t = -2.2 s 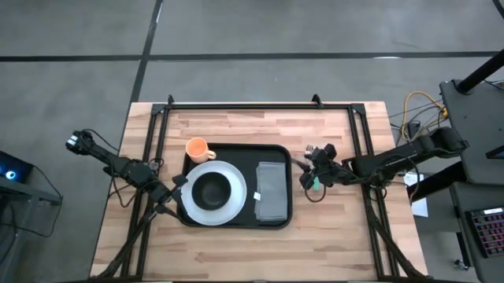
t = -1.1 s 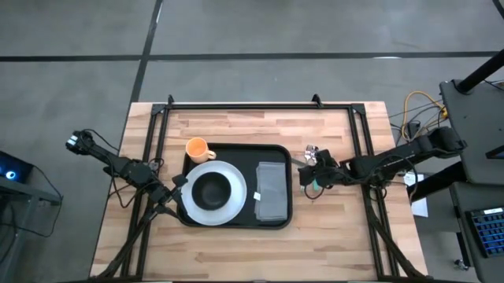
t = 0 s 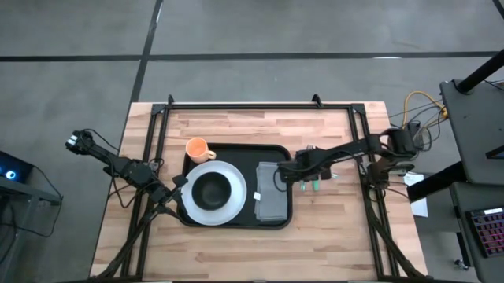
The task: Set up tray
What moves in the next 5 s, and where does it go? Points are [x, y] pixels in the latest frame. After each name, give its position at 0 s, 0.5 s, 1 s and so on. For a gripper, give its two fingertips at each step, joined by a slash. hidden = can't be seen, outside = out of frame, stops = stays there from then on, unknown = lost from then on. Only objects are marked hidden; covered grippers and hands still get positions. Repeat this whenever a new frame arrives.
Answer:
fork with patterned teal handle: [306, 168] [305, 168] [304, 165] [300, 155] [298, 155] [293, 162] [284, 182] [277, 197] [275, 193] stops
knife with patterned teal handle: [314, 168] [314, 168] [312, 165] [305, 155] [308, 156] [314, 158] [320, 160] stops
robot's right gripper: [298, 177]/[305, 176] [302, 179]/[307, 178] [304, 180]/[304, 180] [303, 166]/[303, 166] [303, 162]/[303, 162] [296, 171]/[296, 171] [285, 189]/[285, 189] [277, 204]/[277, 204] [275, 203]/[275, 203] stops

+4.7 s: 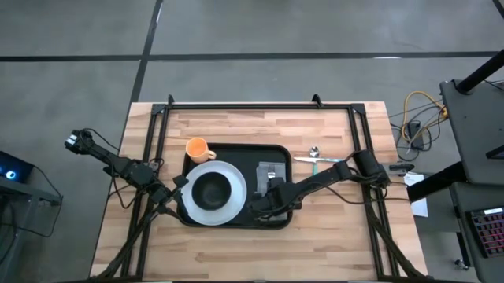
robot's right gripper: [272, 201]/[272, 201] [271, 202]/[272, 202] [272, 202]/[273, 202] [272, 201]/[273, 201] [270, 202]/[274, 202] [271, 201]/[276, 201] [279, 189]/[284, 188] [290, 175]/[297, 172] [306, 166]/[312, 163] [319, 161]/[325, 157] [321, 161]/[325, 156]

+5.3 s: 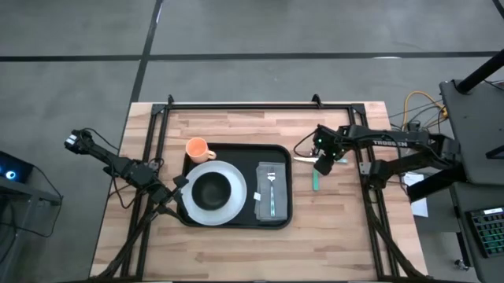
spoon with green handle: [315, 168] [315, 168] [315, 168] [315, 168] [315, 168] [314, 168] [314, 168] [314, 164] [314, 159] [313, 156] [313, 161]
knife with patterned teal handle: [320, 160] [320, 160] [320, 160] [320, 160] hidden hidden hidden hidden hidden [327, 159] [329, 165]
robot's right gripper: [322, 162]/[326, 158] [323, 164]/[326, 160] [319, 165]/[322, 162] [315, 171]/[320, 169] [313, 173]/[317, 171] [313, 176]/[318, 174] [312, 174]/[315, 173] [316, 171]/[317, 170] [314, 166]/[315, 165] [314, 161]/[315, 160] [313, 166]/[314, 165]

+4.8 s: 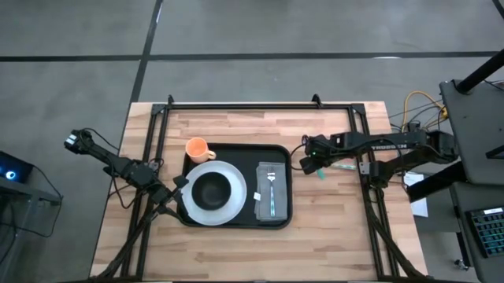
spoon with green handle: [313, 157] [312, 166] [294, 176] [277, 187] [269, 192] [266, 194] [265, 194] stops
robot's right gripper: [313, 163]/[315, 163] [312, 172]/[313, 172] [301, 188]/[303, 187] [277, 193]/[279, 193] [264, 198]/[266, 198] [263, 200]/[265, 200] [262, 199]/[266, 199] [261, 198]/[266, 198] [260, 197]/[264, 197] [264, 195]/[268, 195] [271, 191]/[275, 190]

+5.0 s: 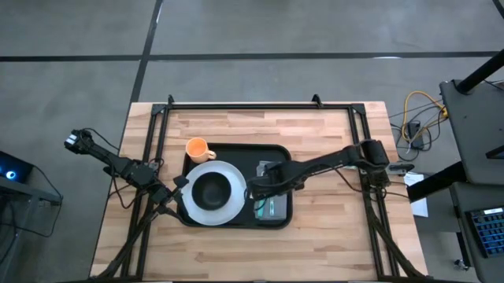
knife with patterned teal handle: [329, 165] [329, 165] [329, 165] [329, 165] [329, 165] [329, 166] [329, 167] [327, 170] [319, 175] [303, 180] [286, 189]
robot's right gripper: [271, 191]/[275, 190] [286, 178]/[292, 175] [305, 171]/[313, 165] [325, 168]/[331, 162] [328, 167]/[333, 162] [329, 172]/[334, 167] [329, 168]/[329, 167] [327, 172]/[327, 172] [321, 177]/[321, 177] [306, 186]/[306, 186] [287, 192]/[287, 192]

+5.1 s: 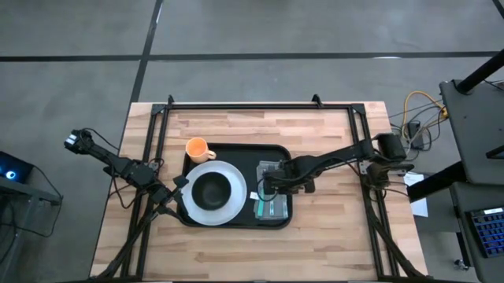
robot's right gripper: [284, 192]/[284, 192] [281, 191]/[281, 191] [281, 192]/[281, 192] [280, 191]/[281, 192] [278, 191]/[283, 191] [277, 189]/[280, 189] [278, 182]/[281, 182] [267, 181]/[270, 179] [261, 185]/[262, 181] [259, 189]/[258, 186] [272, 184]/[271, 180]

